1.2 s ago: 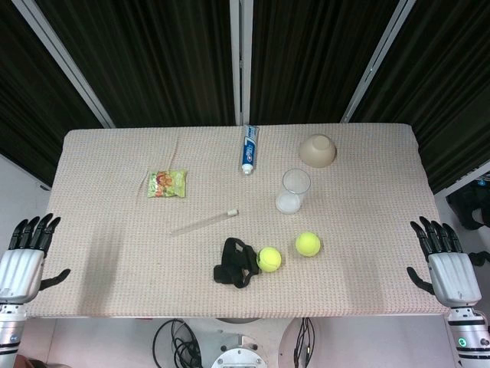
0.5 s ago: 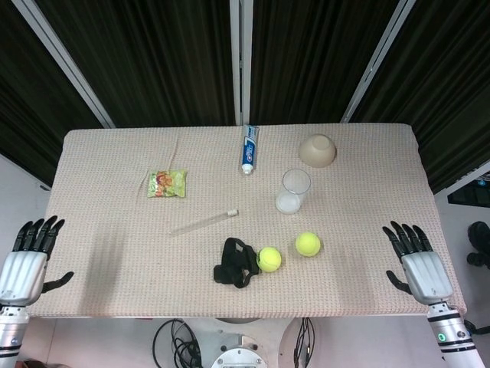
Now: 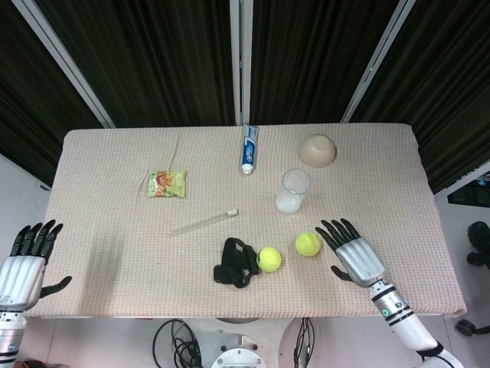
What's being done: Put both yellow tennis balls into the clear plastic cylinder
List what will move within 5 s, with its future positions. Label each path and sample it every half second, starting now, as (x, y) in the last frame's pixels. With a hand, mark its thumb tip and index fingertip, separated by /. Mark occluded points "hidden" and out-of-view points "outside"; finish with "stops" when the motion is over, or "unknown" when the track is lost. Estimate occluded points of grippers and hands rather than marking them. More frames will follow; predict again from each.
yellow tennis ball: (308, 244) (308, 244) (310, 244) (315, 204) (312, 180) (297, 186) (292, 195) (291, 200) stops
yellow tennis ball: (269, 259) (269, 259) (269, 259) (269, 259) (269, 259) (269, 259) (269, 259) (269, 259) (269, 260) (269, 259) (275, 232)
left robot hand: (70, 278)/(62, 225) (69, 278)/(60, 225) (69, 278)/(60, 225) (70, 281)/(63, 227) (70, 281)/(63, 228) (69, 281)/(62, 228) (68, 281)/(60, 227) (66, 281)/(57, 227) (64, 282)/(55, 228) stops
right robot hand: (332, 267)/(316, 228) (314, 262)/(299, 229) (308, 255)/(299, 235) (310, 215)/(303, 194) (307, 192)/(301, 169) (299, 193)/(288, 154) (287, 224)/(268, 185) (282, 255)/(256, 220) (285, 271)/(261, 240) (276, 271)/(259, 249) (279, 244)/(265, 222)

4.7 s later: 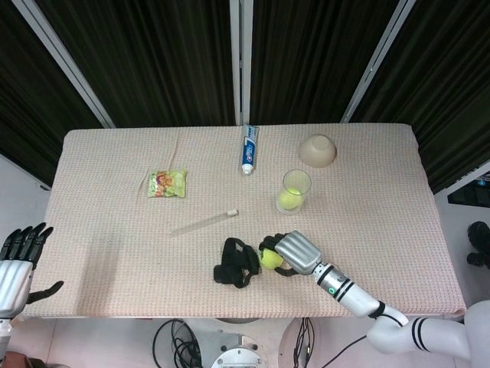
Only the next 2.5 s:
yellow tennis ball: (271, 257) (278, 215) (303, 181) (303, 180) (297, 188) (294, 190)
right robot hand: (276, 268)/(260, 247) (282, 228)/(268, 206) (305, 195)/(295, 170) (304, 194)/(295, 164) (310, 196)/(300, 154) (381, 232)/(376, 189)

